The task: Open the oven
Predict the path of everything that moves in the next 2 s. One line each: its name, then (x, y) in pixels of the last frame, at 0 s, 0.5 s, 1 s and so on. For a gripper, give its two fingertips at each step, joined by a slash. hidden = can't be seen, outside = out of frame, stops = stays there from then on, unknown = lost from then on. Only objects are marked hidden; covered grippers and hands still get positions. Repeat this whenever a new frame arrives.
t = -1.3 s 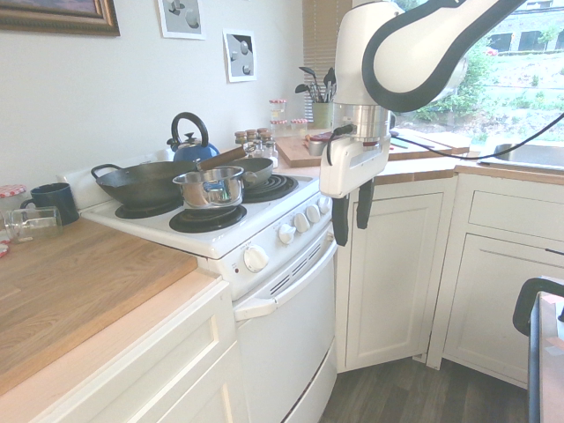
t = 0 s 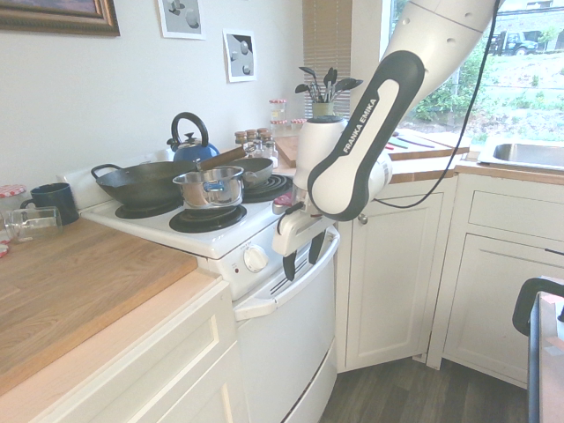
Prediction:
white oven door: (288, 328) (288, 328) (290, 329) (318, 344) (340, 356)
robot gripper: (291, 280)/(313, 263) (275, 296)/(297, 280) (295, 287)/(313, 271) (351, 305)/(364, 287) (395, 319)/(405, 300)

